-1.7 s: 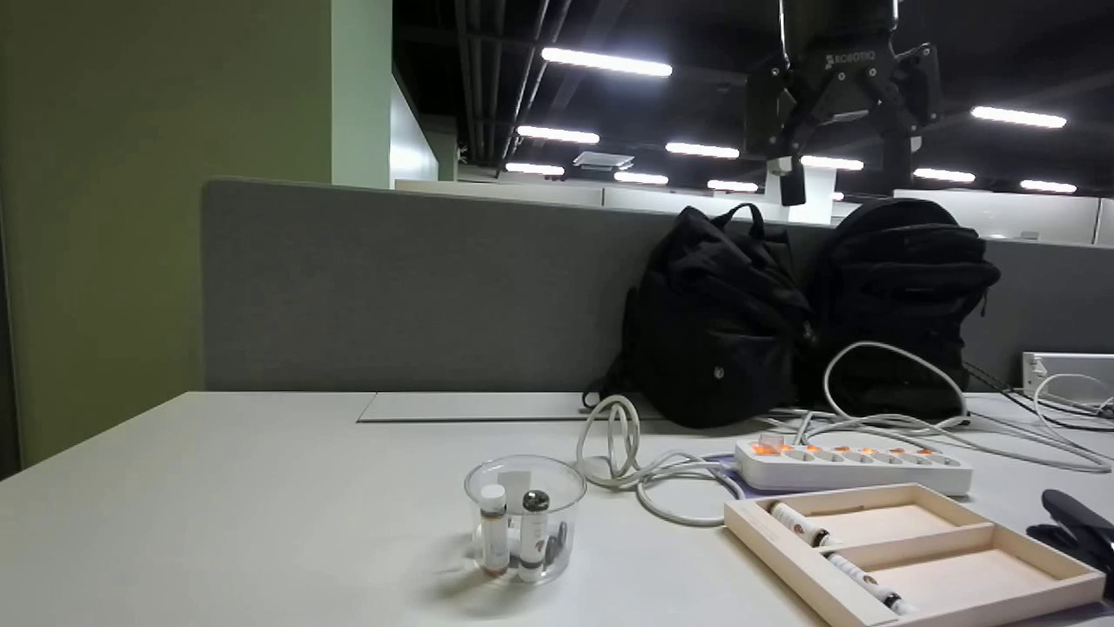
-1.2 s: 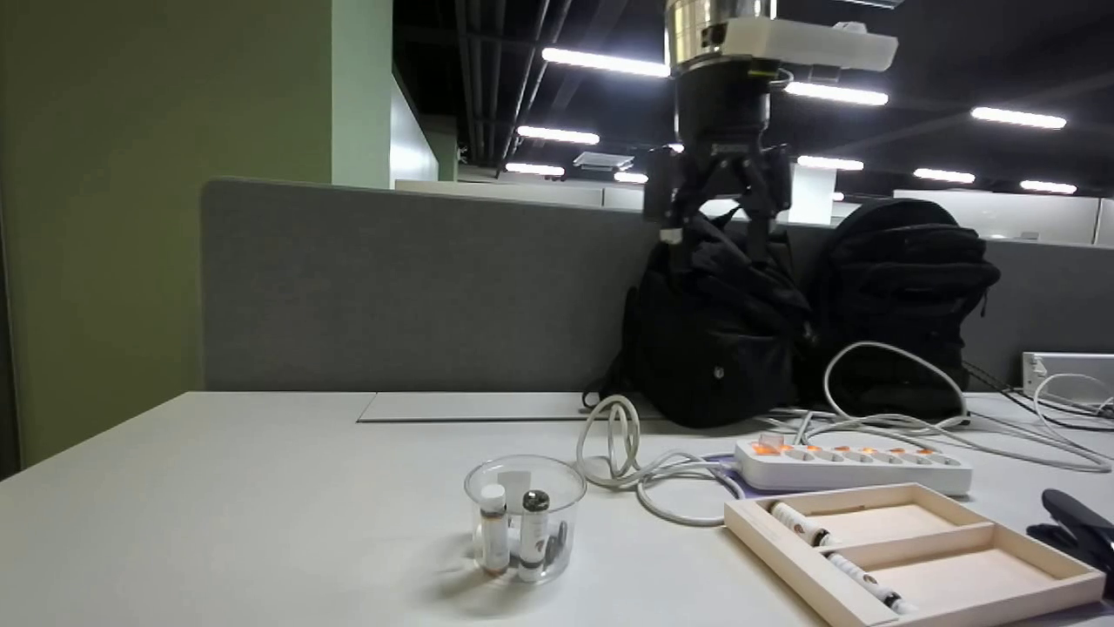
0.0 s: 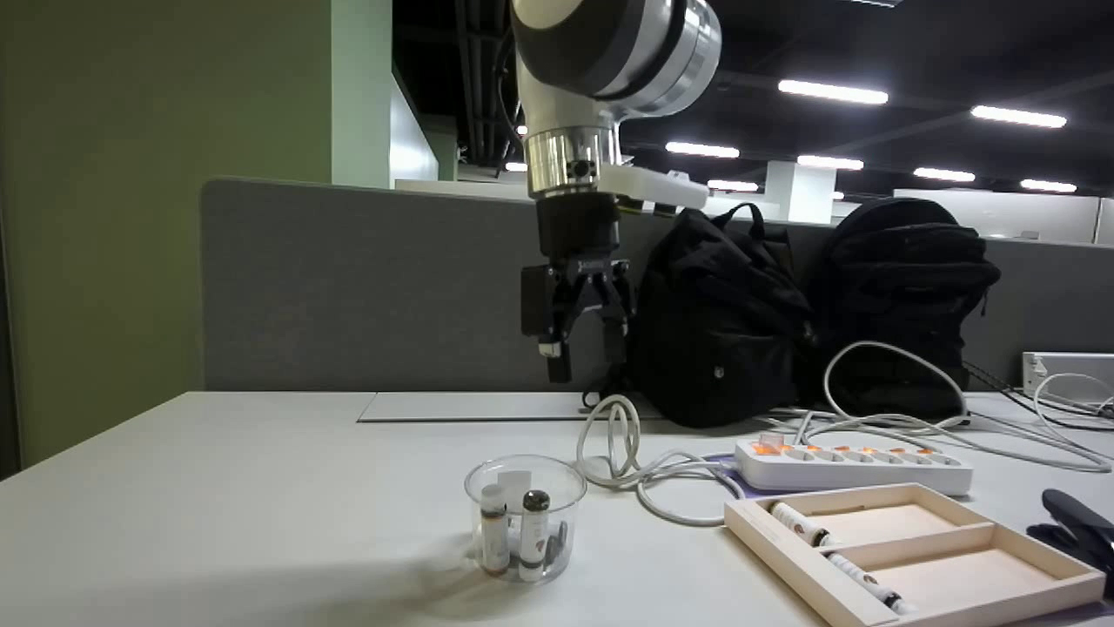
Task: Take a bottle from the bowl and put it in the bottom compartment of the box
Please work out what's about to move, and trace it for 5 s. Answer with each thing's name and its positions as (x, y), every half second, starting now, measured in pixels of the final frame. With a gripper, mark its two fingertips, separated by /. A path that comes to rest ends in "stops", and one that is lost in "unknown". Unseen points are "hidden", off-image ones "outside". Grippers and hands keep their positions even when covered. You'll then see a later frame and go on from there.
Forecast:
small brown bottle with white label: (533, 536) (533, 536) (533, 536) (533, 536) (533, 536) (533, 536) (534, 535) (530, 531) (497, 470) (579, 418) (679, 367)
small amber bottle with white cap: (494, 529) (494, 529) (494, 529) (494, 529) (494, 529) (494, 529) (494, 529) (494, 529) (475, 507) stops
gripper: (612, 360)/(563, 379) (584, 421)/(537, 443) (553, 451)/(506, 469) (555, 470)/(513, 496) (553, 464)/(519, 497) (556, 472)/(523, 506) (555, 489)/(535, 510) (551, 493)/(538, 505) (516, 445)/(502, 451) (534, 352)/(517, 353) (692, 307)/(680, 313)

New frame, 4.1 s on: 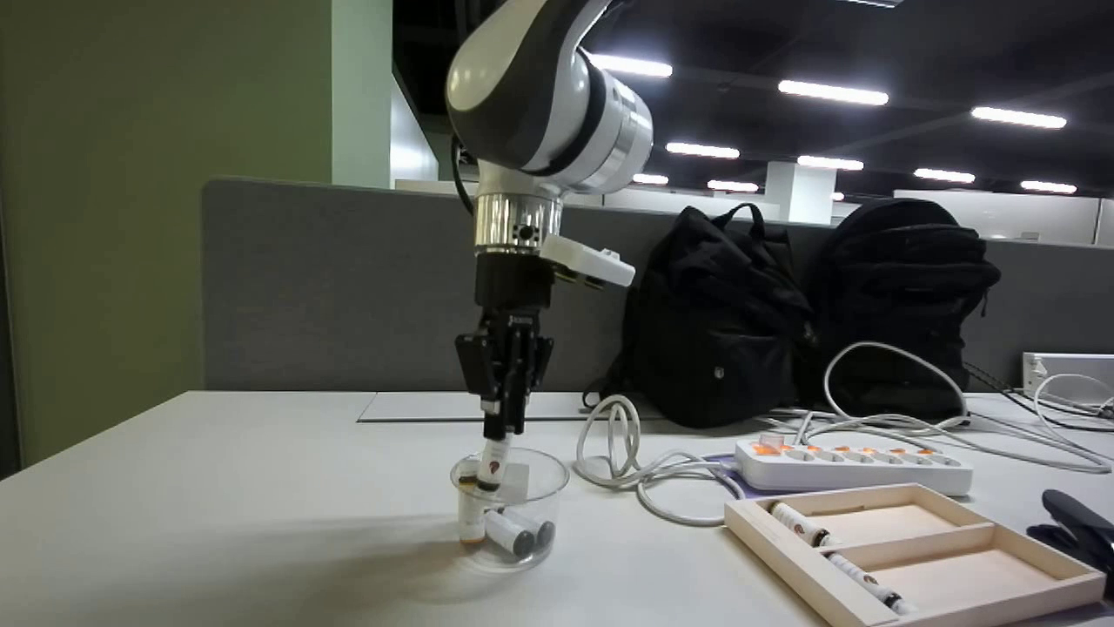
small brown bottle with white label: (493, 462) (593, 411) (693, 360) (729, 341) (749, 360) (794, 441) (875, 510) (912, 515) (940, 523) (956, 536) (965, 549)
gripper: (511, 433)/(497, 438) (551, 341)/(535, 342) (711, 306)/(699, 313) (730, 312)/(719, 319) (751, 326)/(739, 333) (788, 403)/(778, 405) (883, 478)/(871, 481) (915, 475)/(901, 478) (946, 485)/(931, 487) (960, 499)/(944, 501) (968, 510)/(952, 513)

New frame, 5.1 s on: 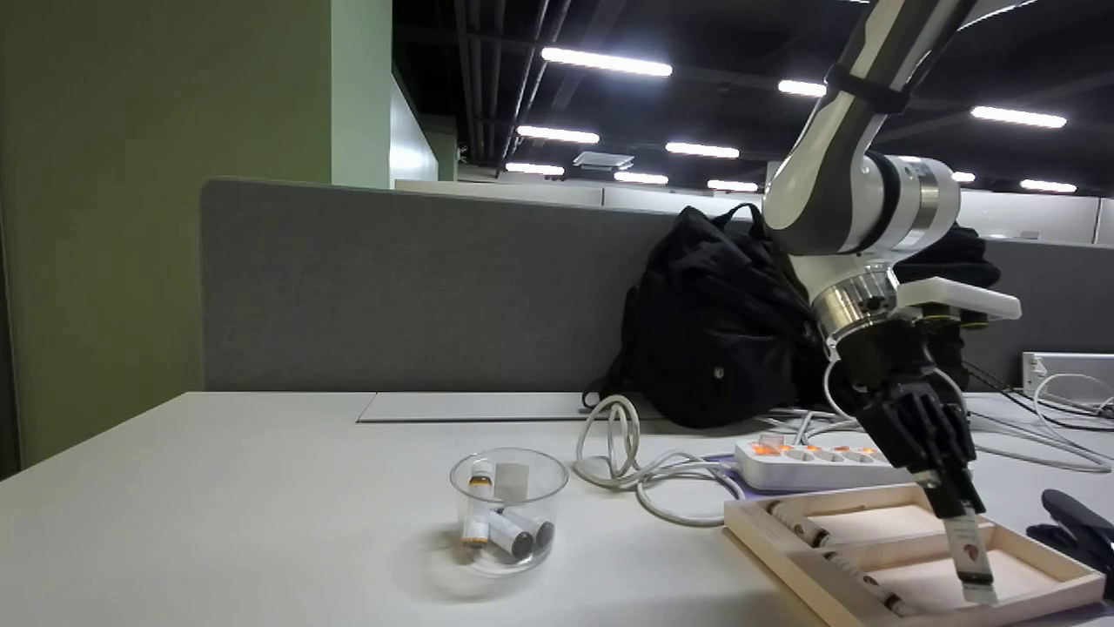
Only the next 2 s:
small brown bottle with white label: (966, 550) (947, 554) (929, 557) (959, 557) (1004, 563)
gripper: (969, 512)/(953, 514) (968, 511)/(945, 514) (974, 506)/(923, 514) (926, 479)/(900, 490) (966, 491)/(966, 491)

